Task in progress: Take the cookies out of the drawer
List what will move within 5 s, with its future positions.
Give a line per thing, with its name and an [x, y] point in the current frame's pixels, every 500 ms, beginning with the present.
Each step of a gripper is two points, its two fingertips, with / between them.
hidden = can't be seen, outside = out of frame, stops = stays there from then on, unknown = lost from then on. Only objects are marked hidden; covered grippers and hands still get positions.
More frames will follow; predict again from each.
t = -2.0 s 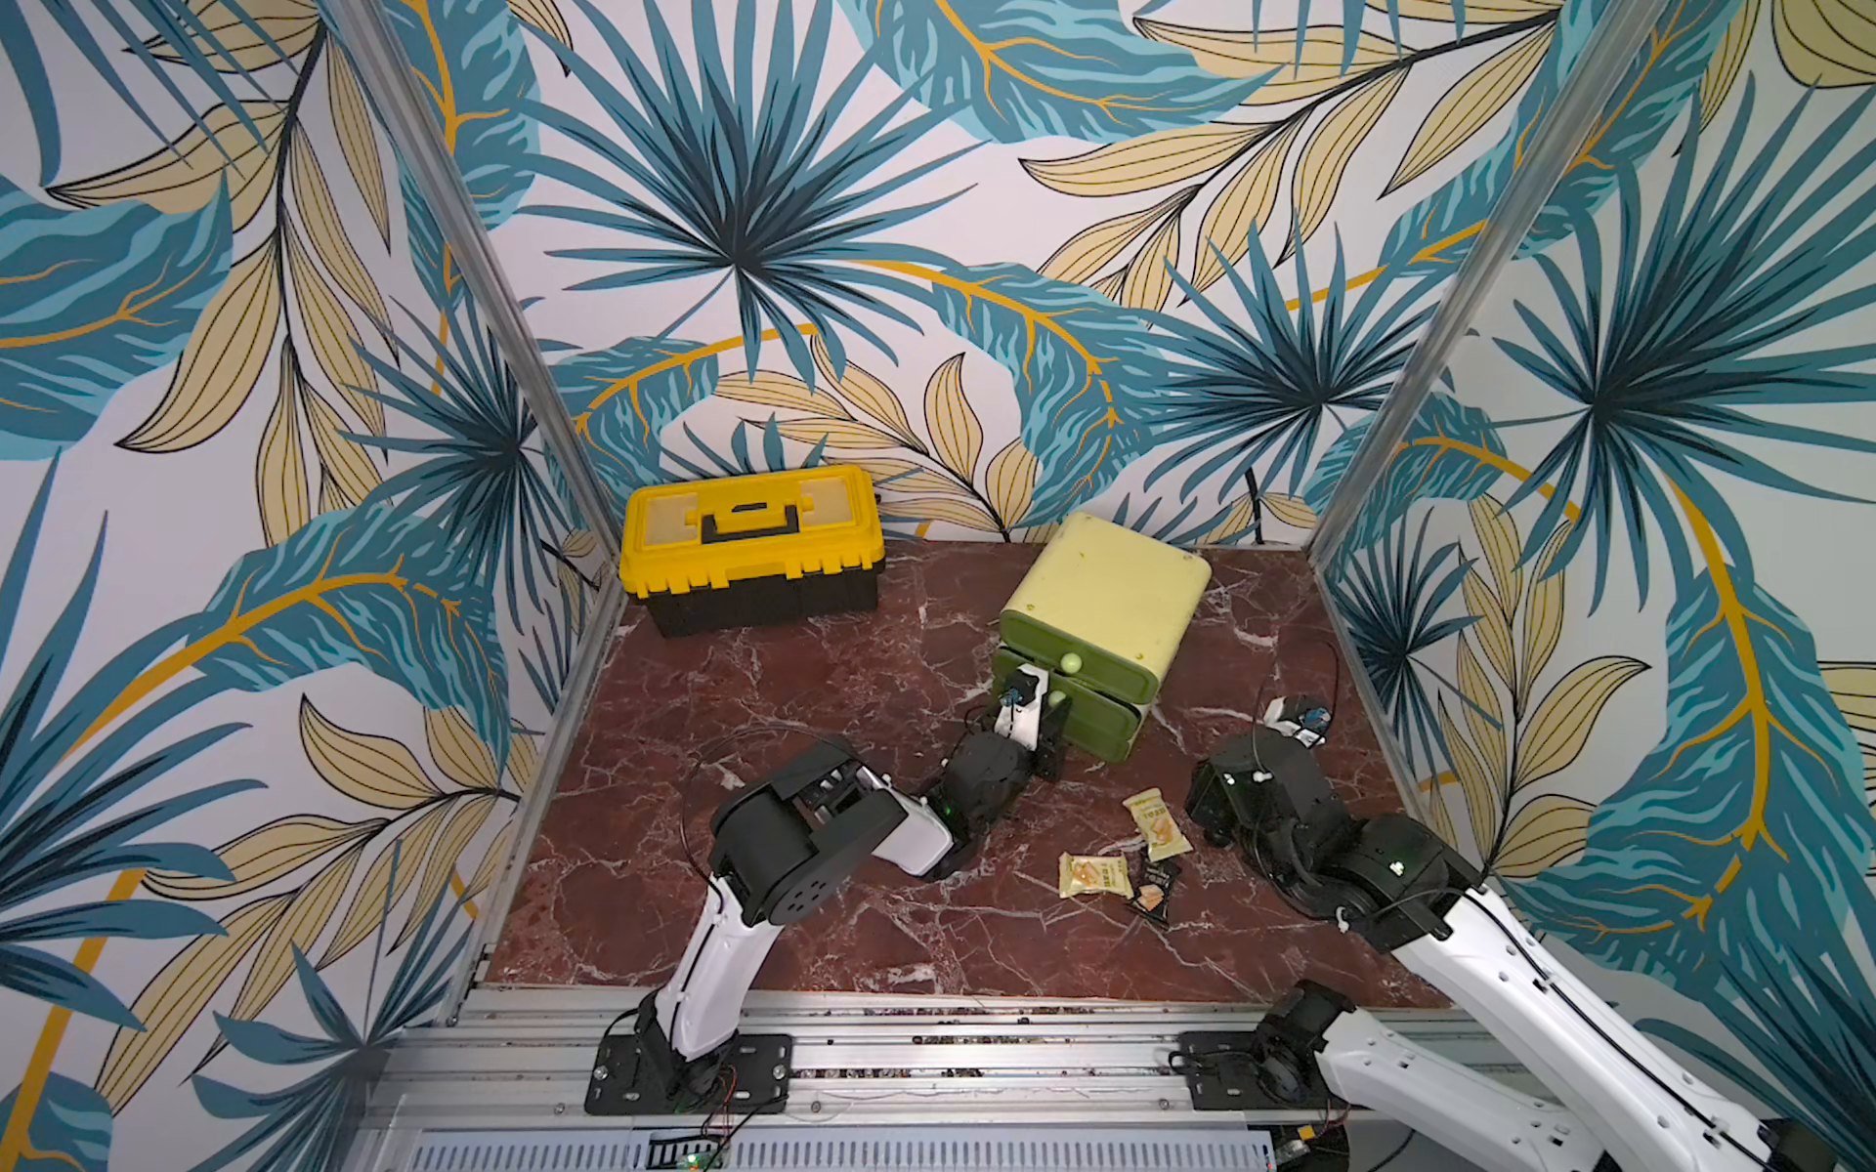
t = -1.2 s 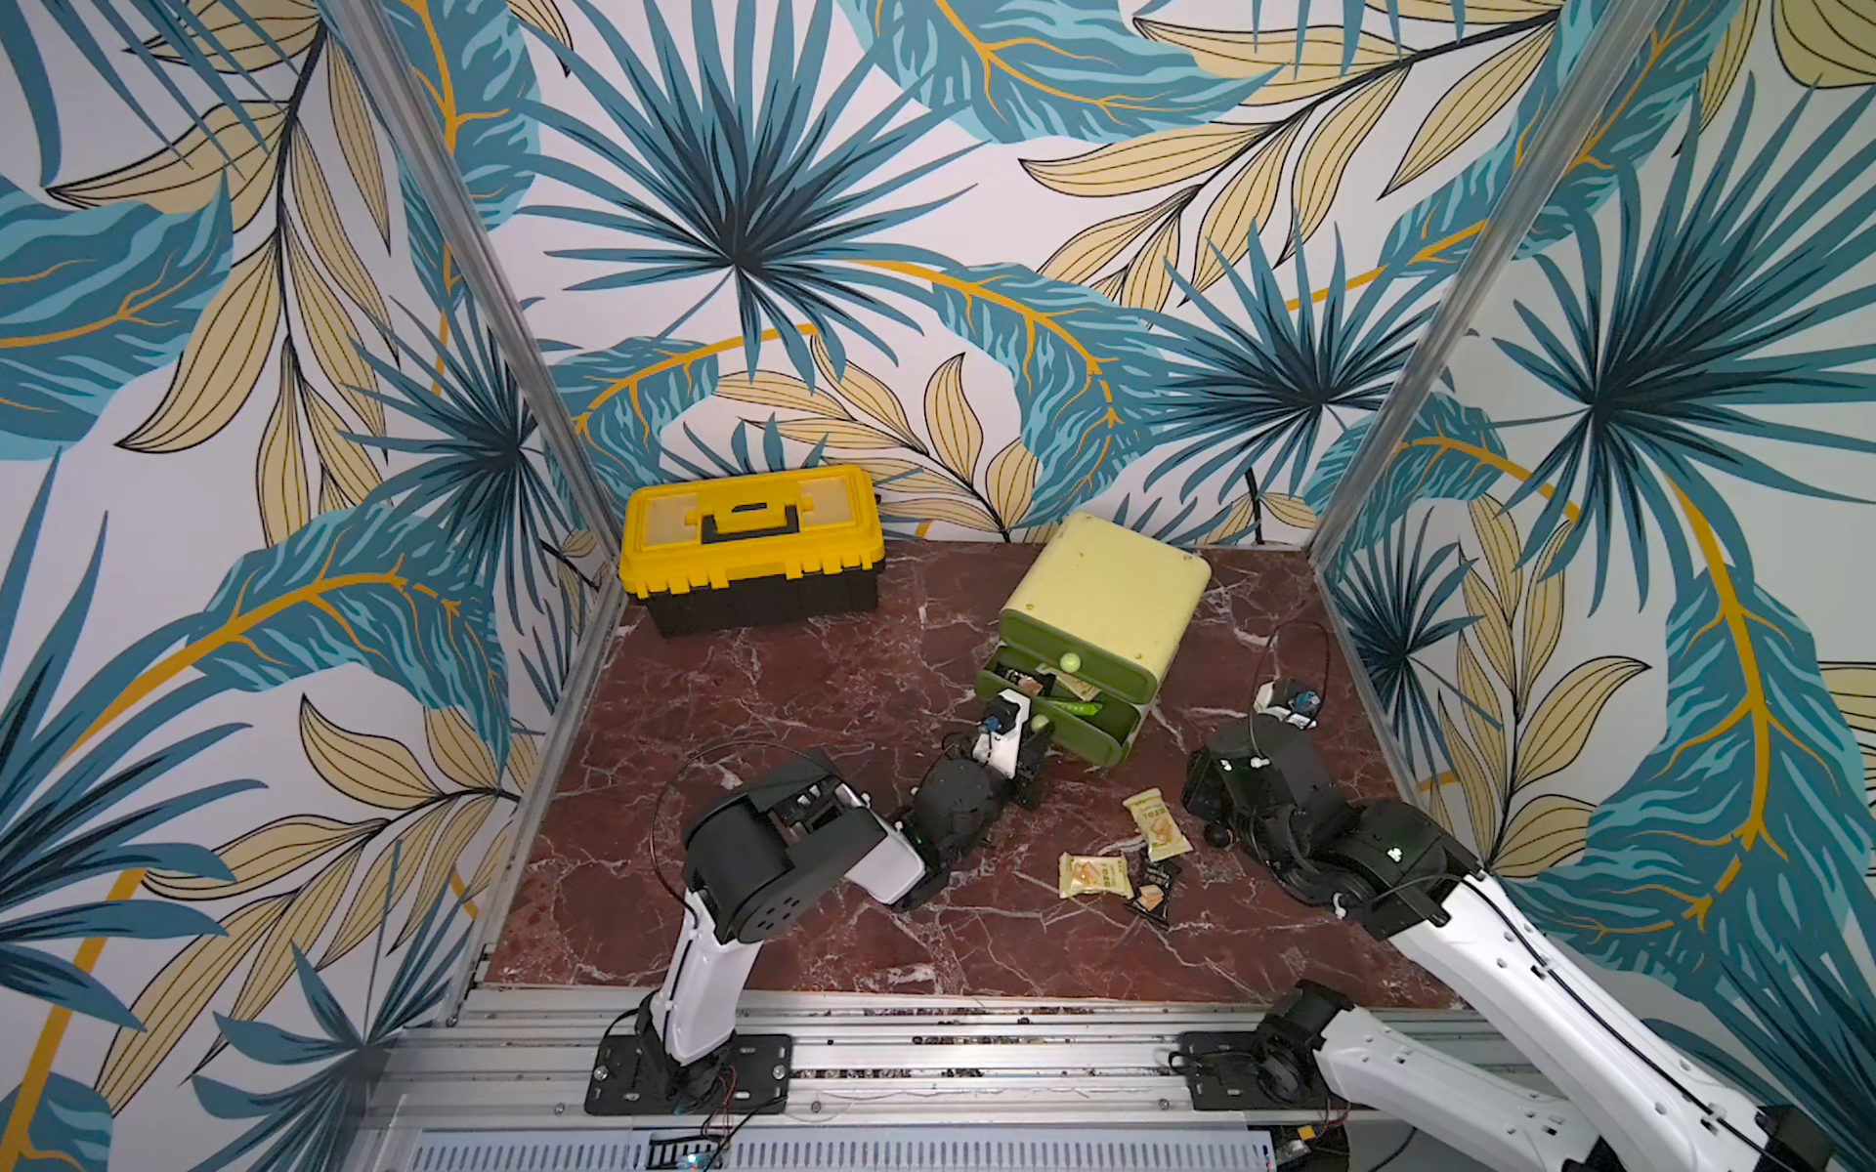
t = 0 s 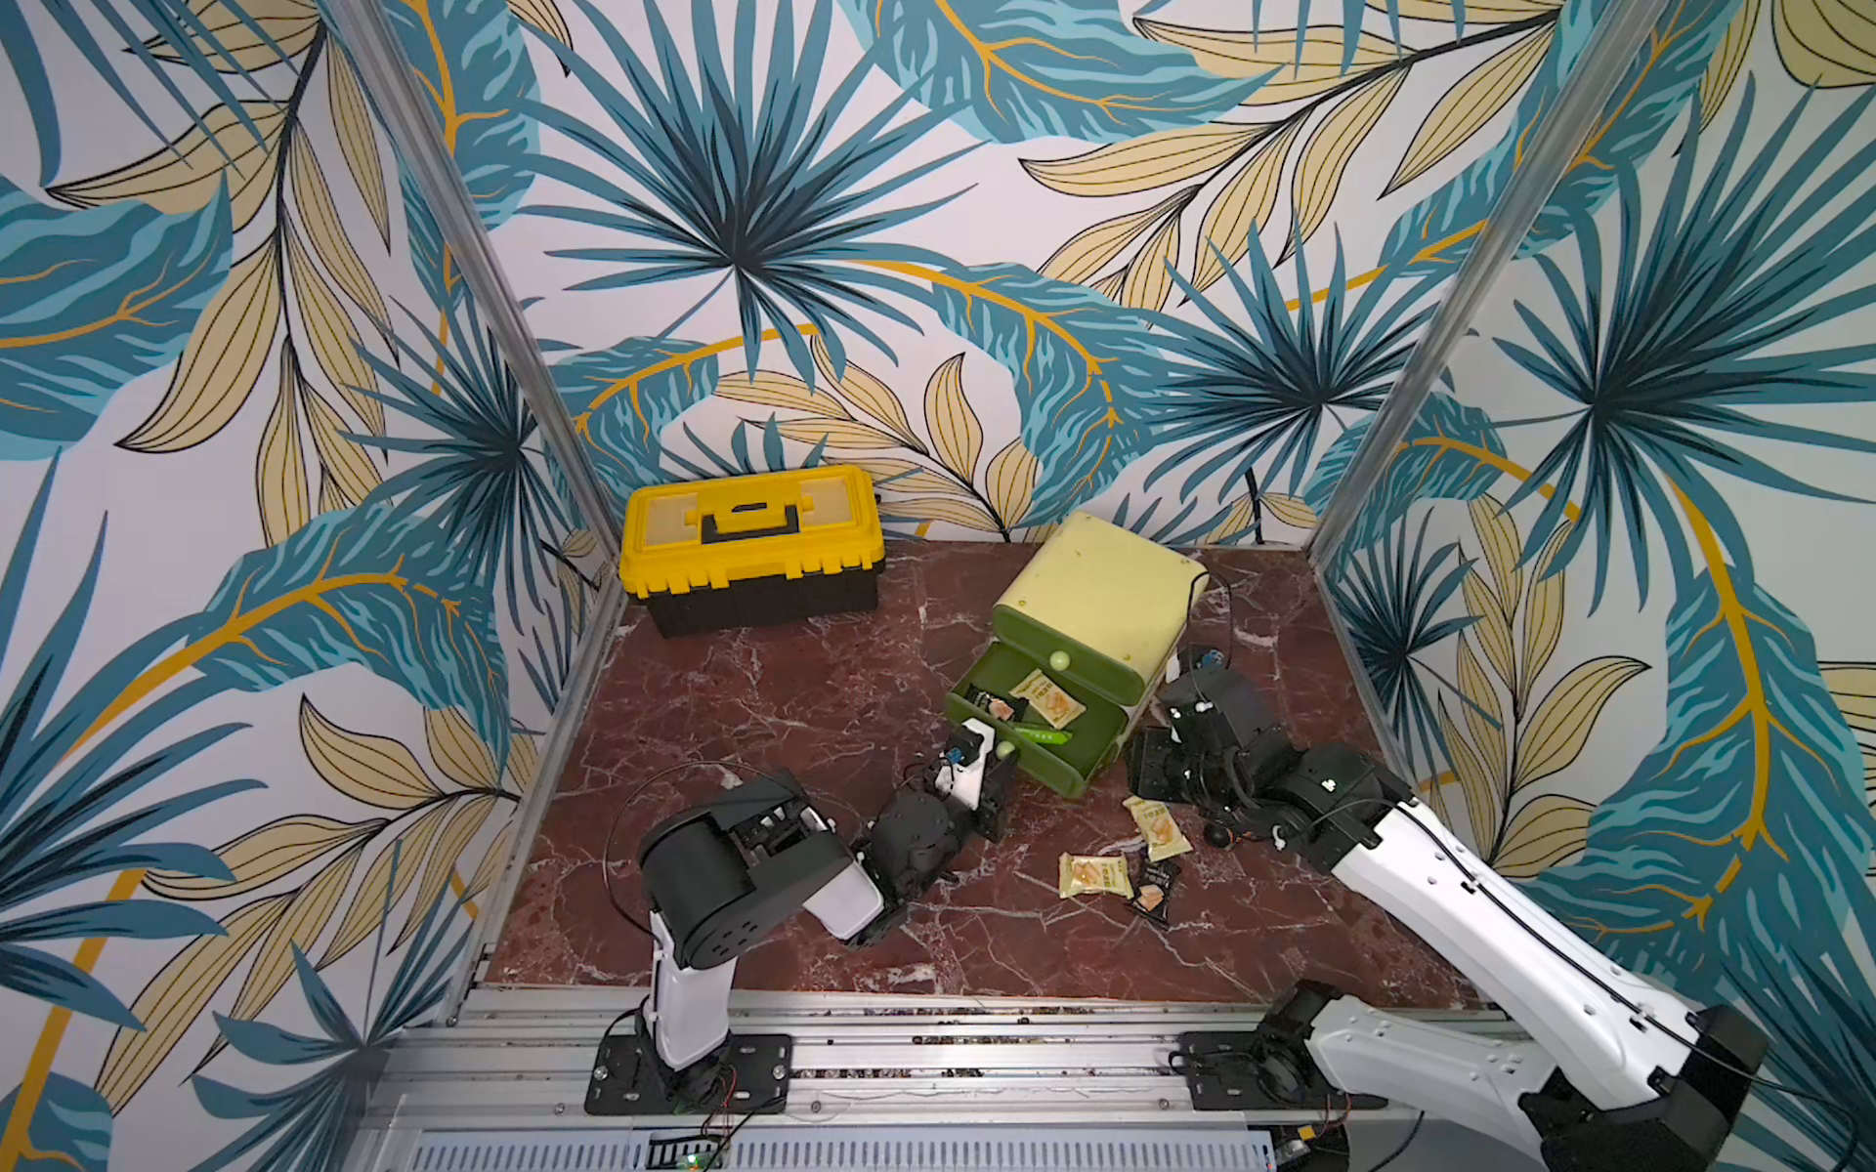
bright green cookie packet: [1035, 735] [1023, 744] [1015, 752] [1007, 755] [1003, 758] [1003, 757] [1003, 756] [1005, 747] [1007, 744] [1002, 750] [929, 806]
black cookie packet: [994, 706] [982, 712] [976, 720] [974, 723] [976, 726] [976, 727] [976, 727] [972, 733] stops
robot's left gripper: [1000, 743]/[1015, 751] [989, 753]/[1004, 761] [980, 761]/[995, 769] [976, 765]/[992, 773] [976, 766]/[991, 774] [976, 768]/[991, 776] [976, 769]/[991, 777] [976, 772]/[991, 780] [947, 776]/[986, 796] [889, 736]/[941, 748] [788, 782]/[842, 769]
robot's right gripper: [1126, 750]/[1163, 753] [1095, 745]/[1129, 743] [1056, 740]/[1084, 742] [1031, 750]/[1058, 754] [1025, 747]/[1050, 751] [1026, 753]/[1054, 757] [1027, 757]/[1038, 759] [1035, 751]/[1035, 751] [1043, 746]/[1043, 746] [1037, 743]/[1037, 743] [925, 804]/[925, 804]

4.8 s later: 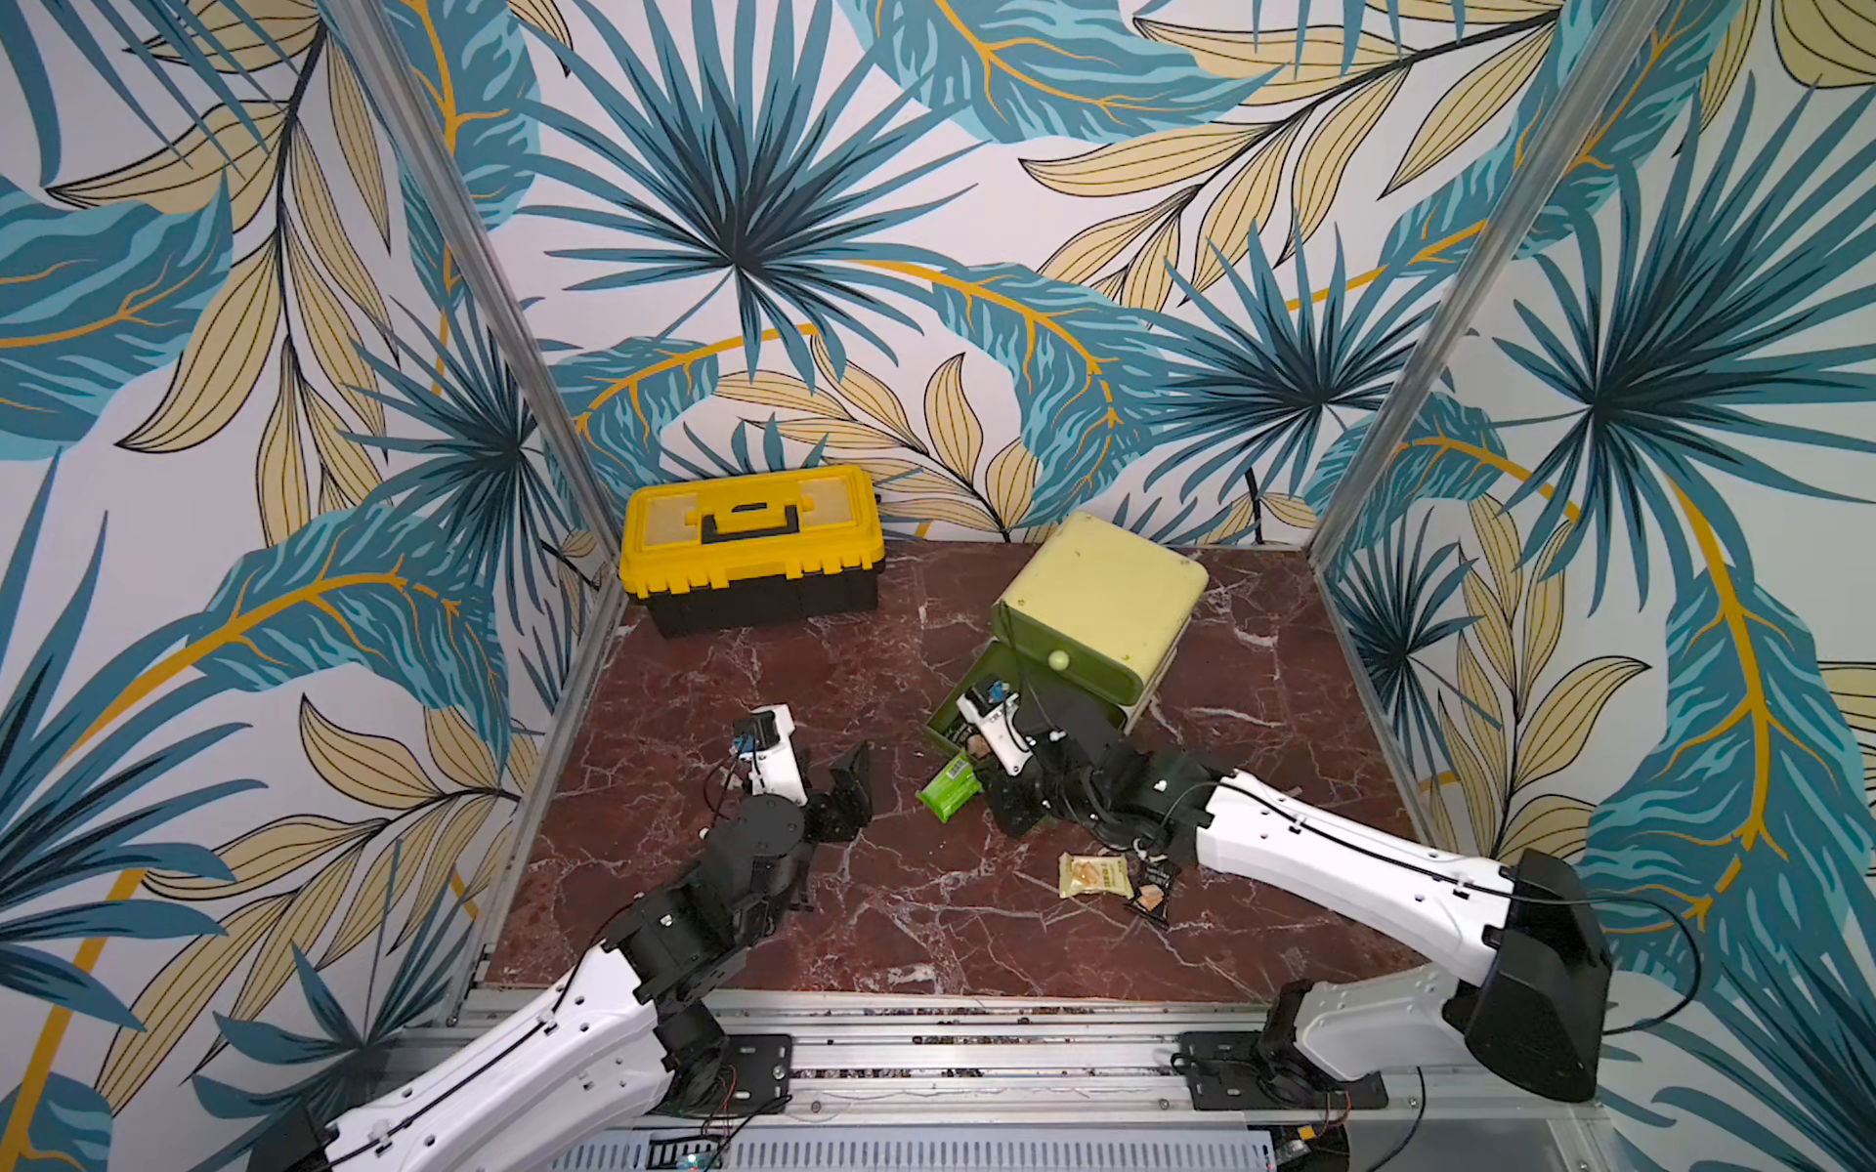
bright green cookie packet: [950, 785] [899, 836] [866, 871] stops
robot's left gripper: [810, 753]/[863, 746] [760, 811]/[810, 787] [754, 821]/[805, 798] [830, 765]/[881, 772] [957, 686]/[992, 731] [1024, 672]/[1030, 726] [1036, 697]/[1025, 745] [1045, 702]/[1030, 750] [1045, 710]/[1029, 754] stops
robot's right gripper: [976, 774]/[976, 774] [896, 829]/[896, 829] [877, 849]/[891, 822] [925, 779]/[949, 750] [1050, 739]/[1086, 716] [1133, 739]/[1173, 720] [1154, 742]/[1195, 725] [1169, 743]/[1211, 726] stops

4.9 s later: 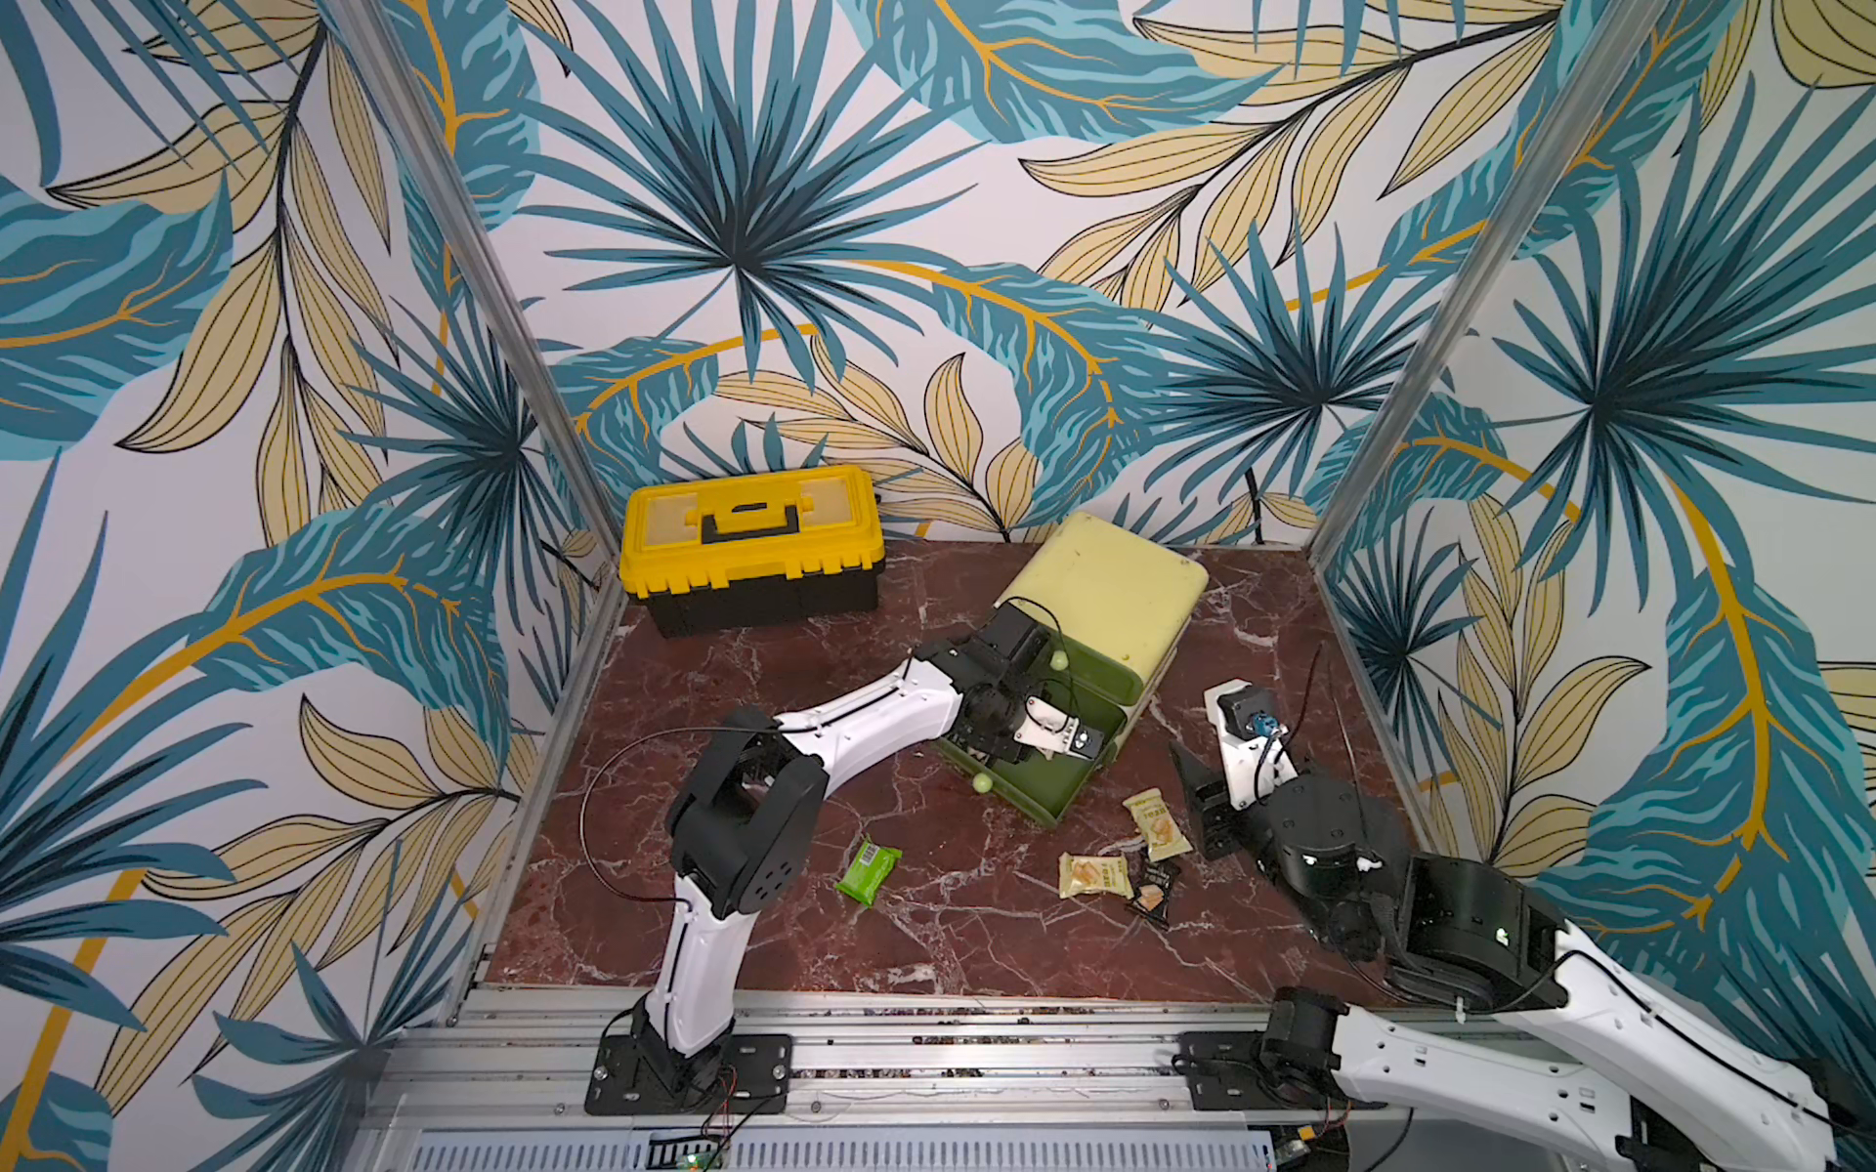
beige cookie packet: hidden hidden hidden hidden [875, 759] [832, 846] stops
robot's left gripper: [1044, 720]/[1034, 748] [1050, 721]/[1041, 748] [1052, 693]/[1046, 723] [967, 694]/[978, 723] [851, 765]/[879, 776] [820, 827]/[849, 828] [808, 830]/[856, 833] [809, 719]/[856, 705] [832, 764]/[859, 737] stops
robot's right gripper: [1173, 745]/[1215, 728] [1173, 745]/[1215, 728] [1175, 745]/[1216, 728] [1166, 745]/[1206, 728] [1137, 744]/[1177, 726] [1128, 744]/[1167, 725] [1128, 744]/[1167, 725] [1055, 768]/[1091, 740] [976, 734]/[1006, 712] stops

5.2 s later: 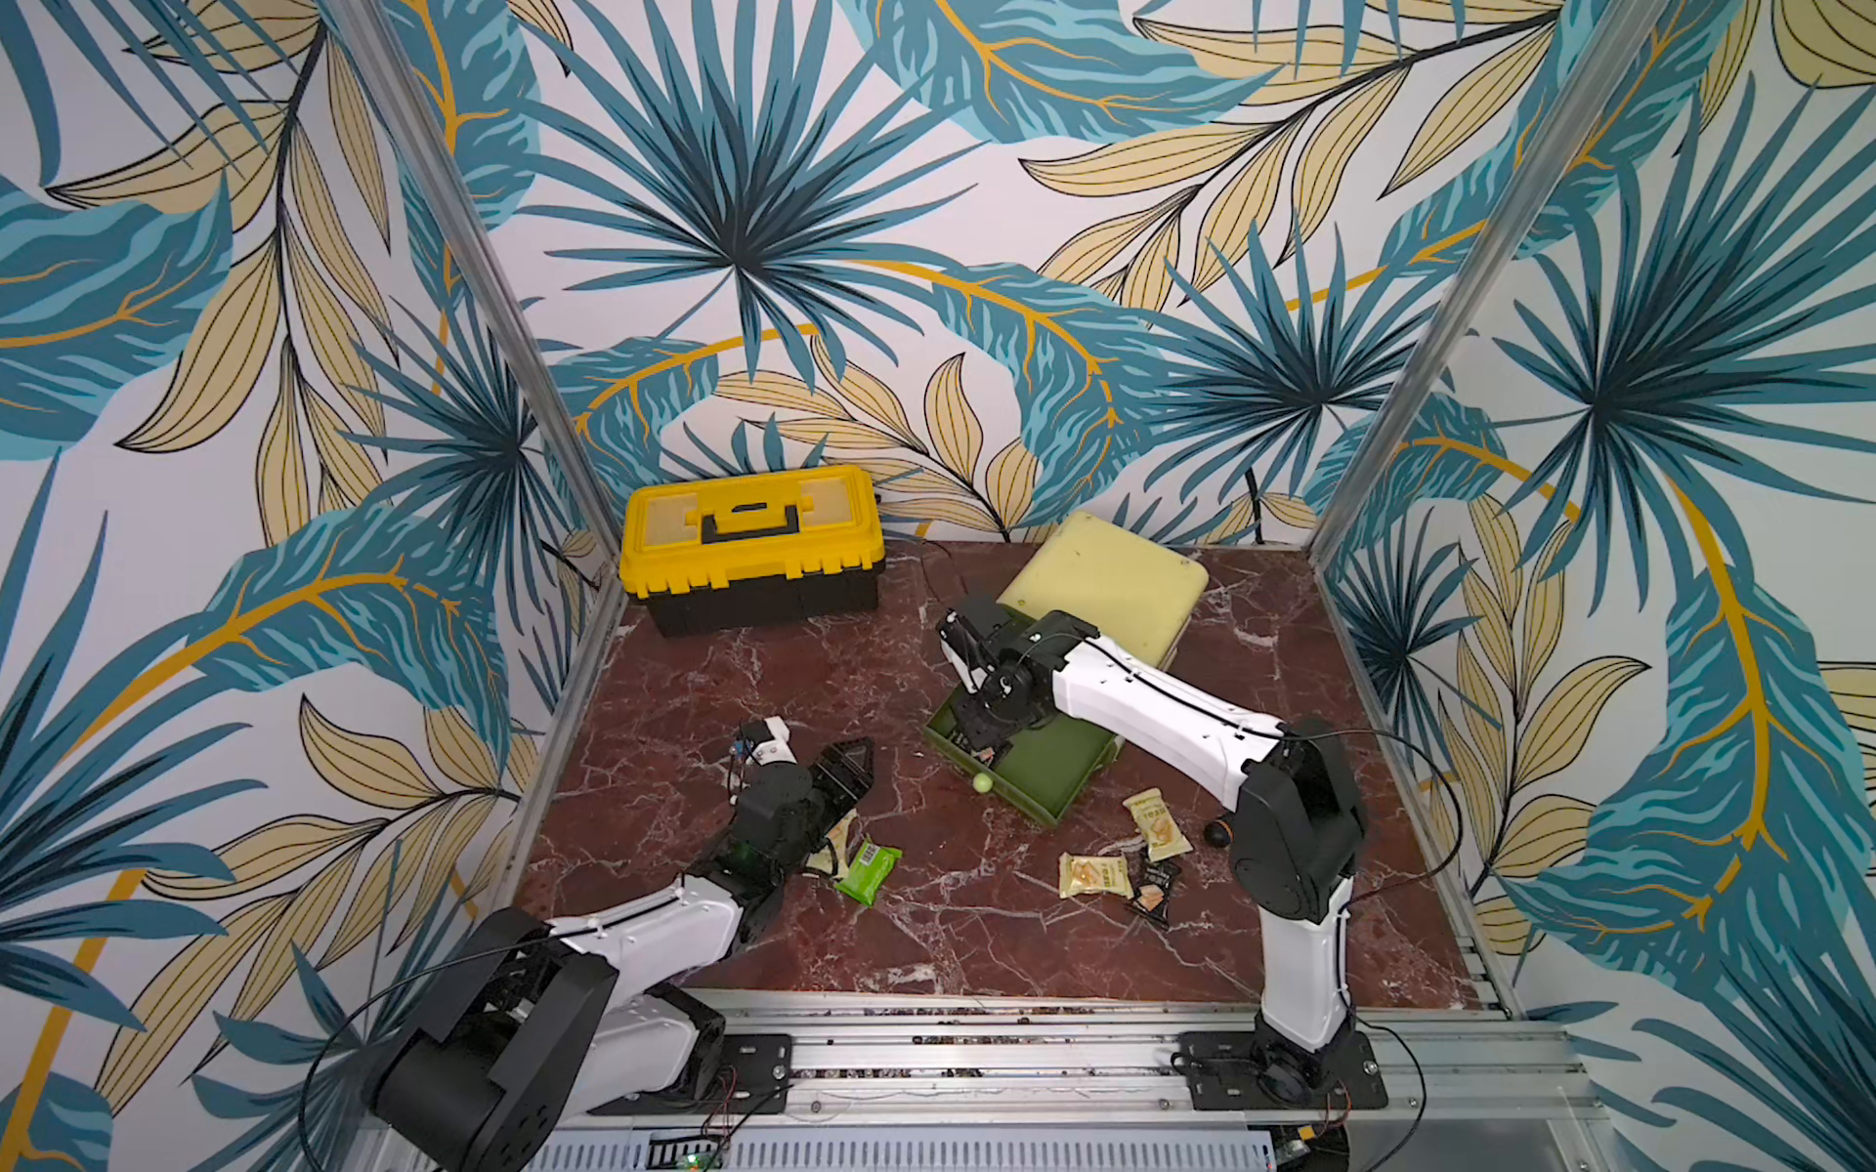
black cookie packet: [976, 744] [982, 747] [994, 747] [1013, 745] [1003, 752] [1003, 756] [1003, 759] [1005, 759] [1014, 756] stops
robot's right gripper: [971, 732]/[997, 718] [965, 736]/[990, 721] [980, 735]/[1004, 718] [1010, 720]/[1036, 703] [984, 726]/[1029, 707] [975, 736]/[1019, 720] [980, 740]/[1020, 726] [989, 740]/[1015, 730] [997, 735]/[1018, 726] stops

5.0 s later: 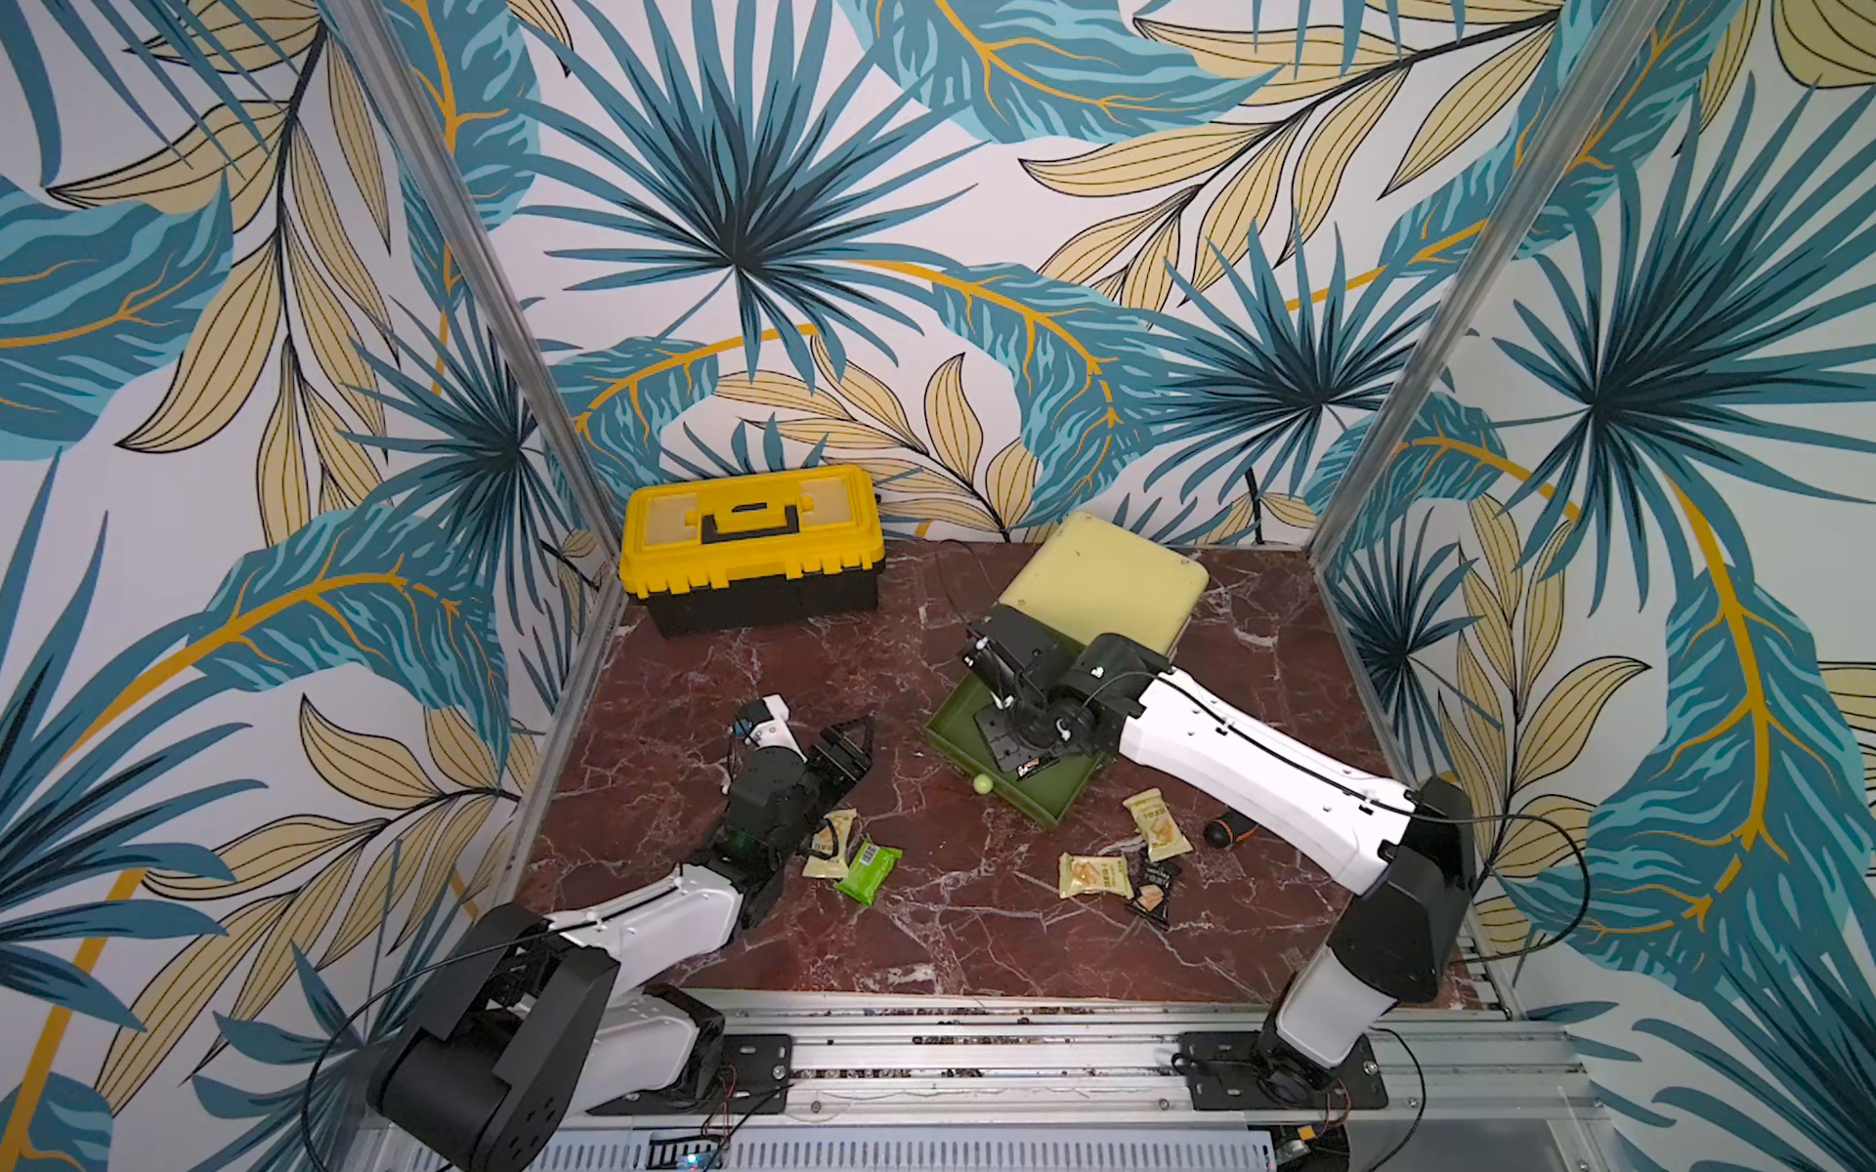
green drawer with round knob: [1023, 727] [1023, 727] [1023, 727] [1023, 727] [1026, 723] [1042, 706] [1049, 698] [1049, 697] [1057, 689] [1064, 680] [1071, 672]
black cookie packet: [1023, 762] [1028, 886] [1034, 913] stops
robot's left gripper: [848, 743]/[868, 720] [836, 744]/[857, 721] [826, 753]/[847, 729] [858, 777]/[879, 758] [939, 770]/[950, 757] [967, 734]/[975, 723] [989, 726]/[996, 716] [992, 728]/[999, 719] [1002, 718]/[1008, 708] [1009, 716]/[1016, 706] [1025, 696]/[1033, 686]
robot's right gripper: [999, 738]/[1022, 726] [1006, 880]/[1026, 863] [1007, 908]/[1036, 886] [981, 804]/[1022, 779] [1053, 728]/[1099, 713] [1095, 733]/[1142, 724] [1148, 673]/[1194, 680] [1204, 541]/[1247, 569] [1205, 514]/[1238, 541] [1194, 539]/[1224, 561] [1168, 558]/[1194, 579]

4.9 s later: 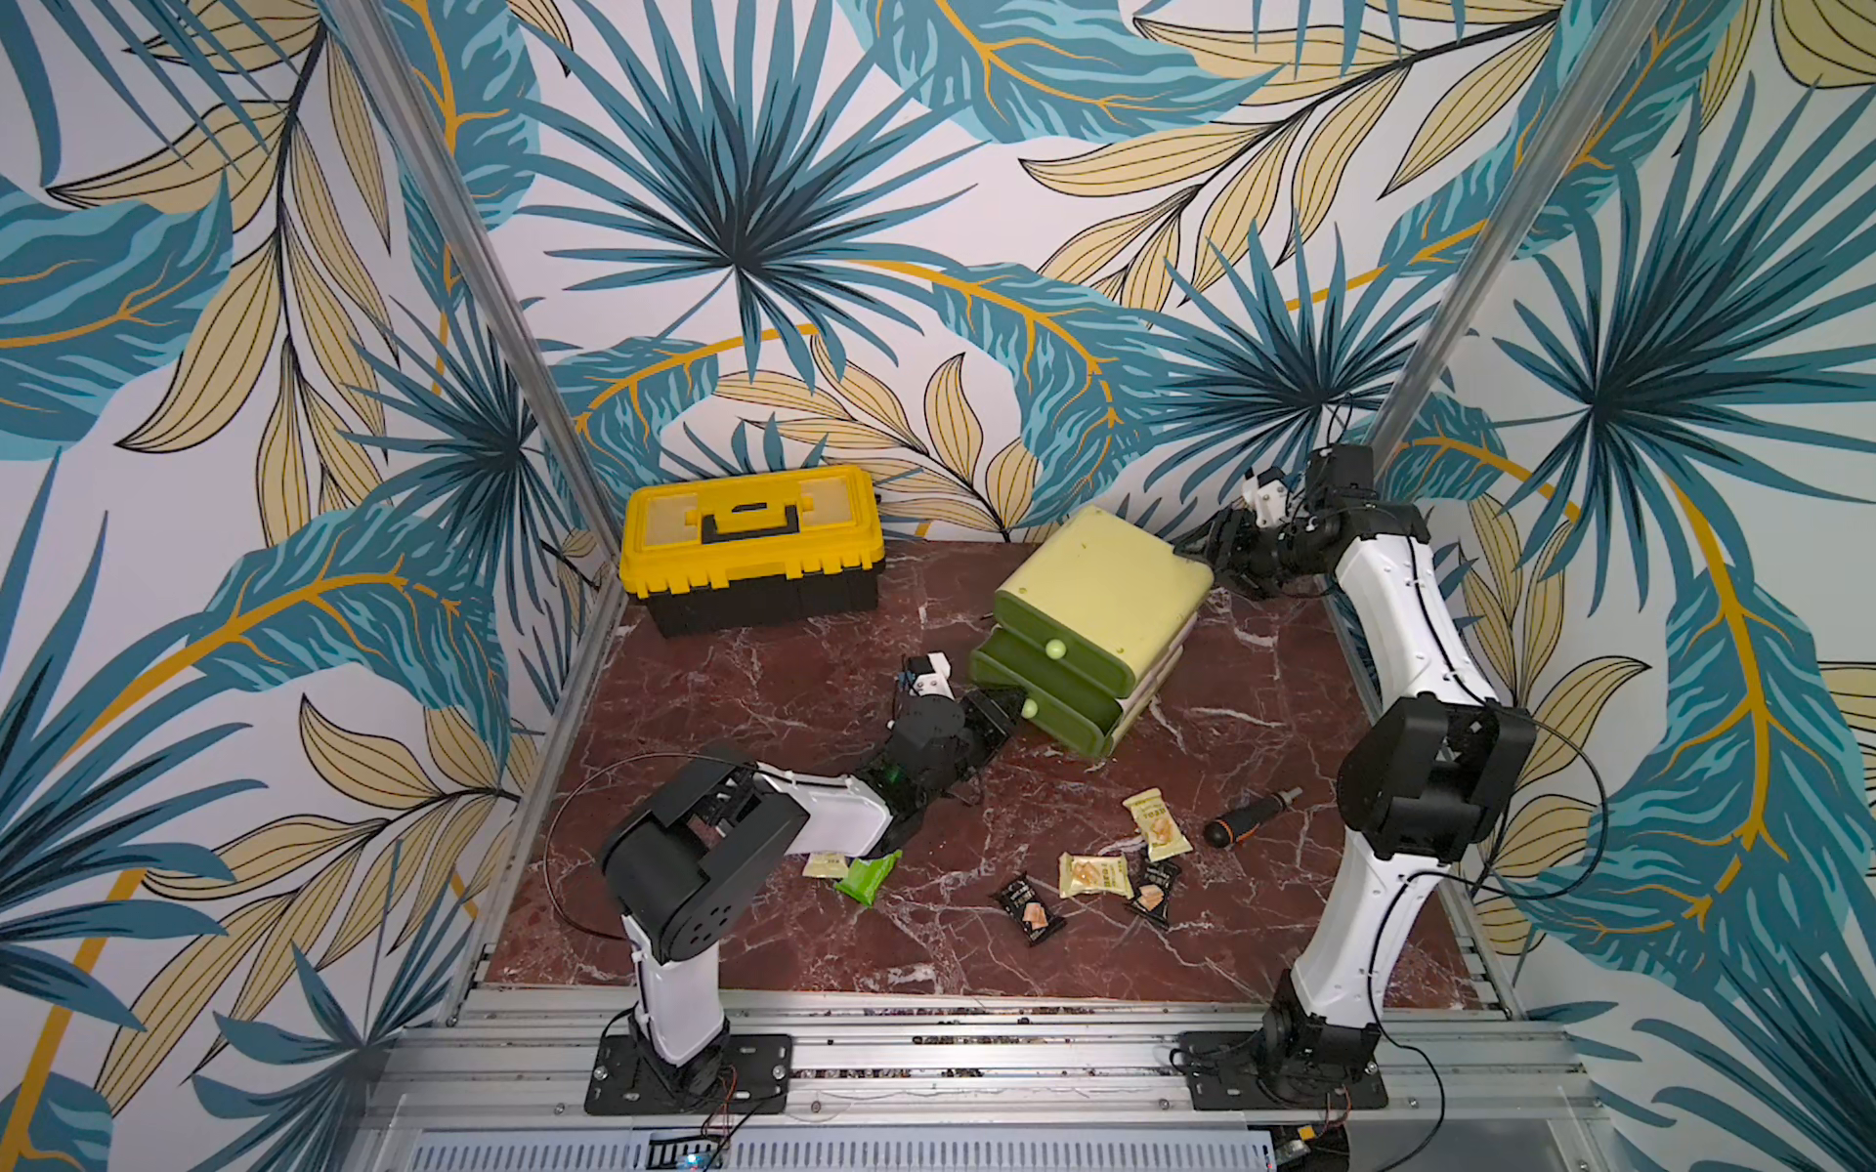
green drawer cabinet with pale yellow top: [1102, 627] [1092, 635] [1085, 642] [1085, 642] [1085, 642] [1082, 643] stops
robot's left gripper: [1018, 702]/[1025, 692] [1030, 691]/[1038, 681] [962, 707]/[977, 690] [850, 694]/[872, 670] [855, 690]/[878, 667] [854, 695]/[877, 672] [873, 733]/[901, 719] [944, 743]/[975, 747] [958, 749]/[985, 749] [991, 741]/[1012, 739] [1002, 739]/[1017, 737]
robot's right gripper: [1174, 552]/[1202, 573] [1161, 561]/[1187, 582] [1190, 552]/[1226, 581] [1206, 615]/[1238, 648] [1177, 594]/[1199, 625] [1115, 569]/[1129, 597] [1088, 555]/[1101, 582] [1201, 593]/[1223, 626] [1235, 655]/[1259, 691] [1249, 682]/[1274, 720] [1252, 686]/[1278, 724]

